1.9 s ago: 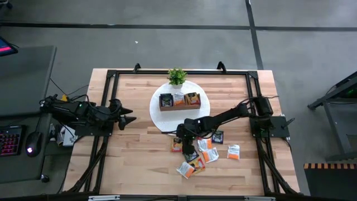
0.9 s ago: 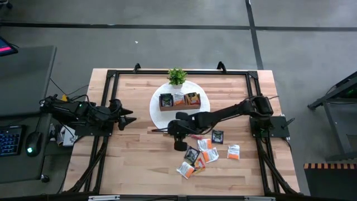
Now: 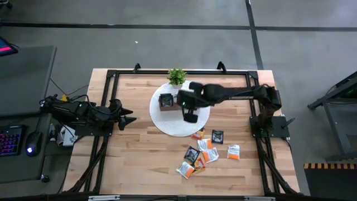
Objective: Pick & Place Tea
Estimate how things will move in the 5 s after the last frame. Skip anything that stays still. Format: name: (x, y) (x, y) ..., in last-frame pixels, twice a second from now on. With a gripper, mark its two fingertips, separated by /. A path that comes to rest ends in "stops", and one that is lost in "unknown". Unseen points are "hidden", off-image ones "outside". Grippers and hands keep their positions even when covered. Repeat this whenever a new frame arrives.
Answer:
robot's right gripper: (187, 103)/(187, 103) (192, 91)/(192, 91) (195, 91)/(195, 91) (194, 94)/(194, 94) (195, 92)/(195, 92) (197, 97)/(197, 97) (196, 97)/(196, 97) (194, 95)/(194, 95) (194, 97)/(195, 93) (199, 100)/(201, 93) (211, 118)/(214, 112)

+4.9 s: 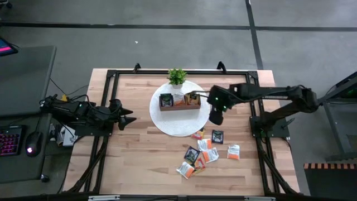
robot's right gripper: (210, 115)/(212, 109) (207, 125)/(211, 121) (204, 130)/(208, 126) (202, 131)/(206, 127) (200, 132)/(206, 128) (199, 133)/(205, 128) (198, 134)/(203, 130) (199, 138)/(204, 134) stops

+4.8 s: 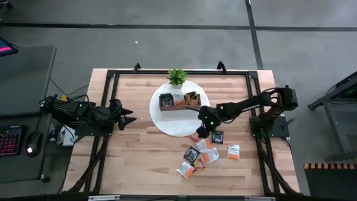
yellow and red tea packet: (196, 136) (195, 137) (195, 137) (196, 139) (196, 140) (194, 140) (194, 128) (194, 110) (193, 98) stops
robot's right gripper: (198, 138)/(203, 134) (198, 138)/(201, 136) (200, 137)/(201, 136) (201, 137)/(201, 137) (200, 136)/(200, 136) (201, 139)/(201, 139) (198, 128)/(198, 128) (201, 105)/(201, 105) (201, 97)/(201, 97) (200, 95)/(200, 95) (199, 93)/(199, 93)

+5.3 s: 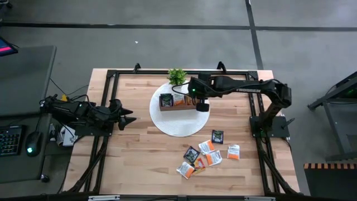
robot's right gripper: (197, 94)/(197, 94) (196, 96)/(196, 96) (196, 99)/(196, 99) (197, 98)/(197, 97) (196, 99)/(197, 94) (200, 97)/(202, 90) (217, 104)/(219, 96) (225, 111)/(227, 103) (224, 129)/(225, 123) (222, 133)/(225, 128) (221, 133)/(225, 129)

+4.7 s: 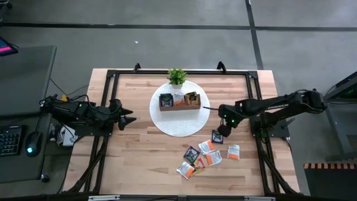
robot's right gripper: (222, 133)/(226, 129) (220, 133)/(224, 129) (220, 134)/(225, 130) (220, 134)/(225, 130) (219, 135)/(225, 129) (219, 138)/(225, 131) (219, 138)/(225, 131) (220, 137)/(225, 131) (221, 134)/(222, 133) (221, 131)/(221, 131) (213, 120)/(213, 120)

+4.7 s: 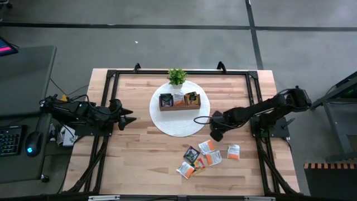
robot's right gripper: (219, 127)/(219, 127) (206, 112)/(206, 112) (188, 101)/(188, 101) (173, 98)/(173, 98) (168, 97)/(168, 97) (168, 98)/(168, 98) (167, 100)/(167, 100) (168, 100)/(169, 99) (168, 100)/(169, 97) (170, 104)/(172, 99) (180, 114)/(182, 107)

